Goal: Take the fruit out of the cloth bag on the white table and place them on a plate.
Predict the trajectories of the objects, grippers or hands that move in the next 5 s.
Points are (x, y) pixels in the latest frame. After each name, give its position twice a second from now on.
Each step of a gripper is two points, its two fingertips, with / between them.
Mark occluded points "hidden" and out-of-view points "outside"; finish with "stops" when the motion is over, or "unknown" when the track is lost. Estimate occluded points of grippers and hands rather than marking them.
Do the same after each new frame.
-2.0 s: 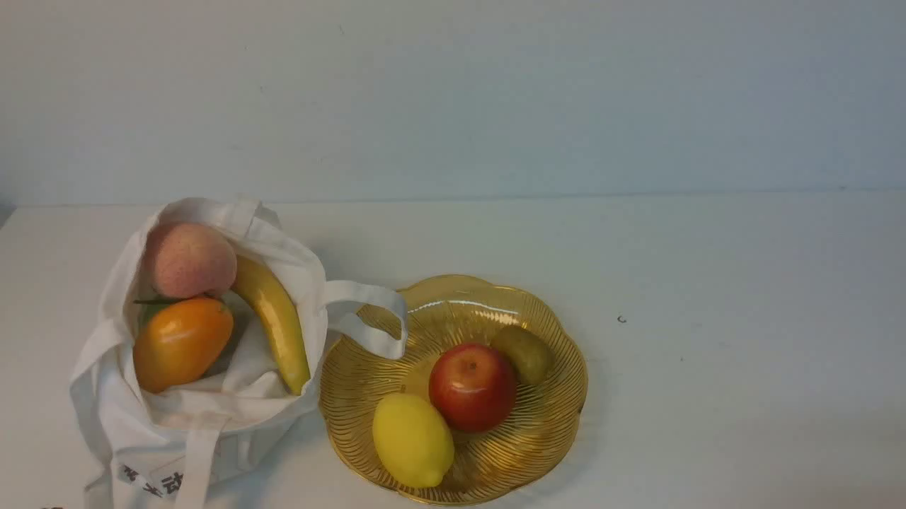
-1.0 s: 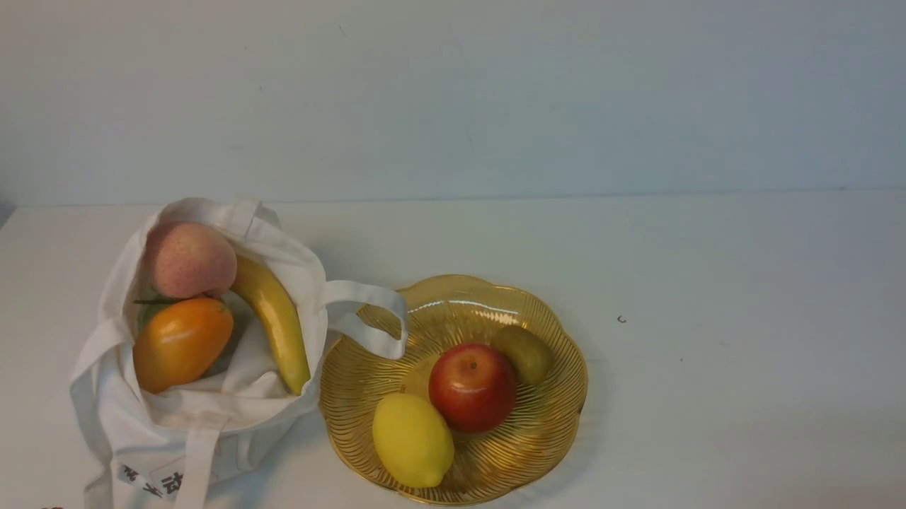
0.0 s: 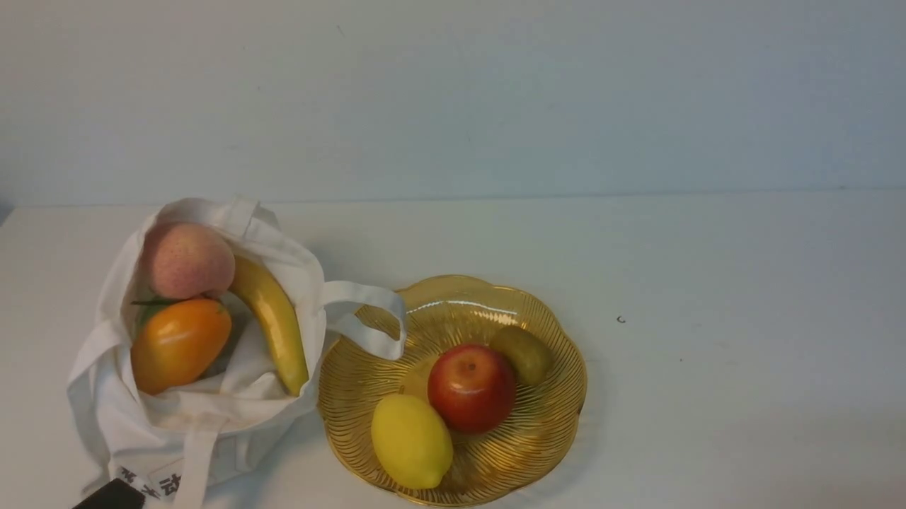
yellow banana: (273, 308) (273, 308) (273, 308) (273, 308) (271, 306) (270, 305) (266, 296) (251, 271) (253, 239) (280, 224) (390, 284)
pink peach: (191, 262) (191, 262) (191, 262) (191, 262) (192, 266) (194, 270) (204, 277) (215, 282) (231, 286) (245, 290) (246, 291)
robot's left gripper: (126, 499)/(126, 499) (151, 436)/(151, 436) (272, 366)/(294, 362) (267, 351)/(307, 346) (269, 353)/(308, 349) (270, 365)/(309, 361) (276, 377)/(308, 374) (264, 351)/(294, 350) (237, 347)/(269, 350) (281, 320)/(311, 331) (360, 361)/(382, 385)

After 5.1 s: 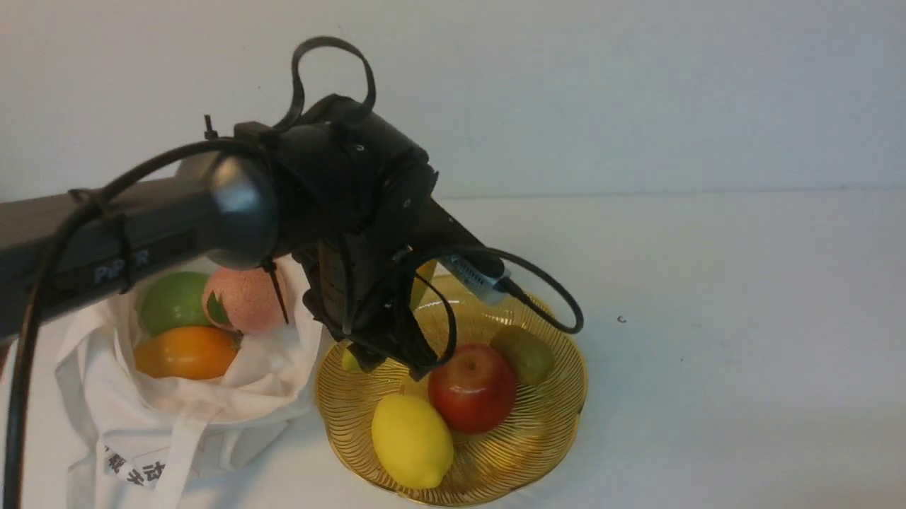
yellow banana: (412, 296) (433, 315) (444, 342) stops
robot's left gripper: (350, 342)/(372, 366) (359, 338)/(391, 372) (339, 298)/(386, 346) (317, 178)/(317, 178) (134, 351)/(134, 351) (232, 477)/(232, 477) (214, 489)/(214, 489) (56, 480)/(56, 480) outside outside outside

